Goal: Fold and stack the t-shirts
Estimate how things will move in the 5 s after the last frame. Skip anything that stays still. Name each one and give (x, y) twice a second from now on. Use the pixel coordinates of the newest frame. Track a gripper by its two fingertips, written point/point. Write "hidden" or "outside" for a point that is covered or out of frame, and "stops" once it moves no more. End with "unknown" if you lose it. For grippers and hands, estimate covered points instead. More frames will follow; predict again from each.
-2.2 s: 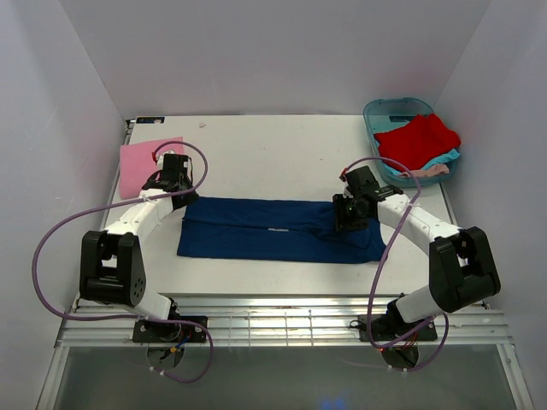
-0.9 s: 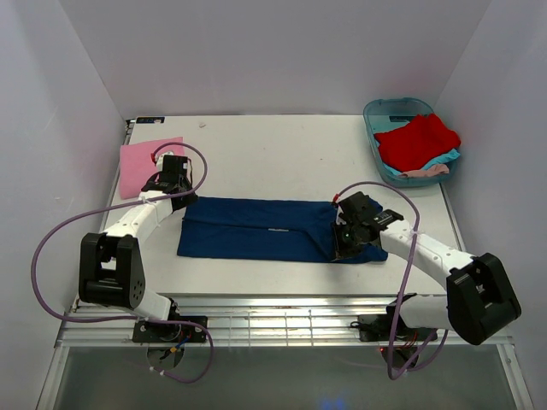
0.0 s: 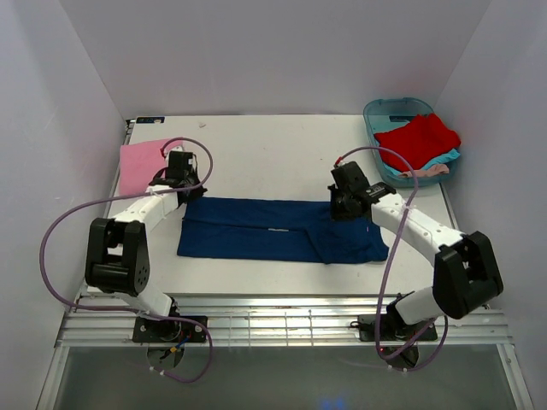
navy blue t-shirt: (283, 231) (283, 231) (283, 231) (290, 230) stops
robot's left gripper: (199, 193)/(199, 193) (209, 193)/(209, 193) (213, 191)/(213, 191) (207, 194)/(207, 194) (201, 201)/(201, 201) (209, 173)/(209, 173) (217, 194)/(217, 194) (216, 200)/(216, 200) (206, 206)/(206, 206) stops
robot's right gripper: (333, 218)/(333, 218) (356, 212)/(356, 212) (361, 205)/(361, 205) (373, 207)/(373, 207) (374, 208)/(374, 208) (374, 208)/(374, 208) (374, 208)/(374, 208) (374, 208)/(374, 208) (376, 209)/(376, 209) (384, 214)/(384, 214) (379, 207)/(379, 207)

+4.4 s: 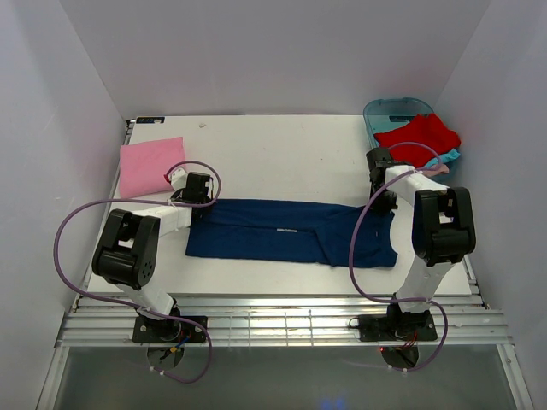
navy blue t-shirt: (292, 232) (292, 232) (292, 232) (292, 227) (293, 218) (291, 221) (290, 223) (290, 222) (291, 219) (293, 214) (297, 214)
robot's left gripper: (205, 207)/(205, 207) (205, 207)/(205, 207) (205, 207)/(205, 207) (204, 211)/(204, 211) (220, 233)/(220, 233) (223, 250)/(223, 250) (209, 240)/(209, 240) (222, 255)/(222, 255) (232, 248)/(232, 248) (248, 260)/(248, 260) (266, 277)/(266, 277)
robot's right gripper: (383, 215)/(383, 215) (379, 207)/(379, 207) (376, 208)/(376, 208) (369, 187)/(369, 187) (341, 158)/(341, 158) (325, 148)/(325, 149) (358, 93)/(358, 93) (342, 192)/(342, 192) (342, 193)/(342, 193) (334, 174)/(334, 174) (322, 162)/(322, 162)

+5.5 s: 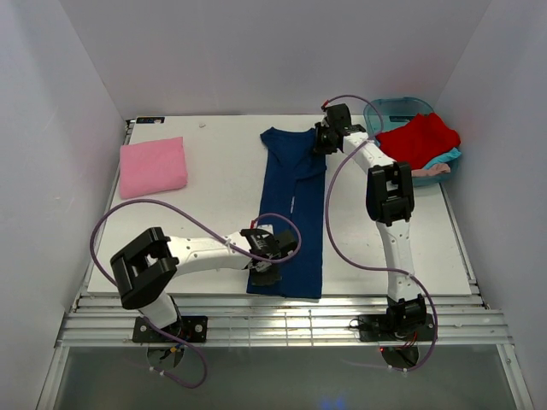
navy blue t-shirt: (291, 214) (291, 214) (291, 214) (291, 214) (291, 214) (291, 214) (291, 213) (292, 202) (292, 191) (292, 184) (292, 180)
robot's left gripper: (267, 284)/(267, 284) (257, 260)/(273, 258) (250, 271)/(266, 272) (250, 279)/(266, 280) (246, 282)/(261, 283) (246, 287)/(259, 287) (257, 289)/(258, 289) (270, 260)/(270, 260) (265, 217)/(265, 217) (269, 188)/(269, 188) (269, 178)/(273, 178)
robot's right gripper: (313, 151)/(315, 152) (327, 138)/(348, 136) (315, 249)/(335, 245) (311, 285)/(329, 280) (309, 291)/(327, 287) (308, 294)/(324, 290) (316, 294)/(316, 294) (312, 260)/(312, 260) (319, 223)/(319, 223) (321, 196)/(321, 196) (323, 185)/(323, 185)

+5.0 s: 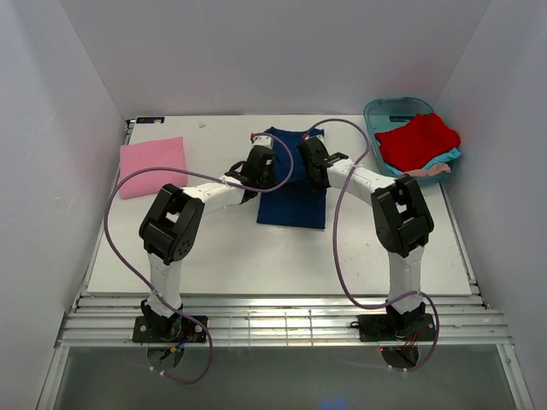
navy blue t-shirt: (292, 179) (292, 179) (292, 179) (288, 179) (280, 184) (279, 192) (275, 201) (275, 201) (275, 202) (273, 208) (271, 214)
robot's left gripper: (269, 178)/(273, 178) (260, 152)/(273, 151) (285, 206)/(285, 206) (287, 212)/(287, 212) (284, 223)/(284, 223) (275, 232)/(275, 232) (263, 240)/(263, 240) (266, 231)/(266, 231) (271, 237)/(271, 237) (265, 249)/(265, 249) (262, 218)/(278, 218)
robot's right gripper: (323, 185)/(323, 185) (318, 160)/(325, 159) (301, 201)/(301, 201) (295, 197)/(295, 197) (293, 180)/(293, 180) (290, 176)/(290, 176) (298, 162)/(298, 162) (280, 207)/(280, 207) (269, 205)/(269, 205) (260, 193)/(260, 193) (280, 195)/(295, 190)

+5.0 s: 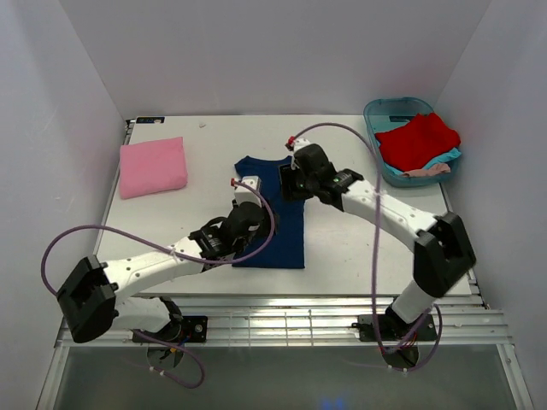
navy blue t-shirt: (271, 214) (271, 214) (271, 214) (271, 214) (271, 215) (274, 214) (277, 210) (278, 200) (280, 186) (279, 178) (277, 188)
robot's left gripper: (262, 218)/(278, 218) (227, 259)/(252, 258) (231, 255)/(256, 252) (231, 261)/(251, 259) (242, 262)/(244, 261) (248, 272)/(248, 272) (252, 226)/(252, 226) (254, 196)/(254, 196) (256, 172)/(256, 172) (256, 171)/(256, 171) (259, 217)/(259, 217)
robot's right gripper: (280, 195)/(295, 190) (304, 259)/(323, 254) (295, 257)/(314, 254) (284, 262)/(300, 258) (295, 265)/(295, 265) (300, 279)/(300, 279) (300, 228)/(300, 228) (306, 195)/(306, 195) (306, 166)/(306, 166) (302, 160)/(302, 160) (312, 218)/(312, 218)

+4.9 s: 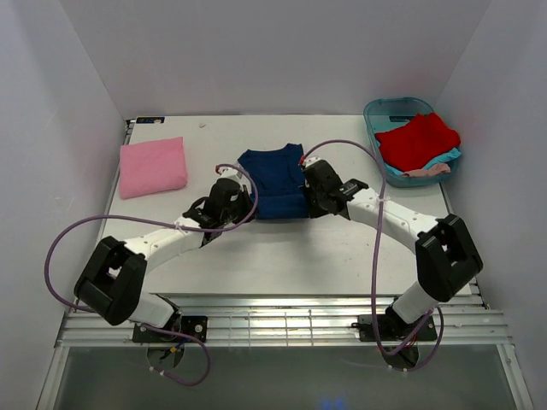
navy blue t-shirt: (276, 184) (278, 207) (277, 228) (276, 225) (275, 220) (276, 216) (277, 209) (276, 203) stops
robot's left gripper: (258, 210)/(258, 210) (263, 259)/(263, 259) (270, 267)/(270, 267) (261, 240)/(261, 240) (255, 225)/(255, 225) (246, 203)/(246, 203) (250, 196)/(250, 196) (239, 185)/(255, 180) (227, 182)/(249, 173) (237, 213)/(257, 206) (238, 220)/(257, 208)
robot's right gripper: (312, 210)/(312, 210) (313, 260)/(313, 260) (311, 269)/(311, 269) (305, 233)/(305, 233) (310, 203)/(310, 203) (301, 190)/(301, 190) (298, 175)/(298, 175) (288, 164)/(297, 160) (300, 147)/(301, 147) (297, 198)/(297, 198) (295, 205)/(295, 205)

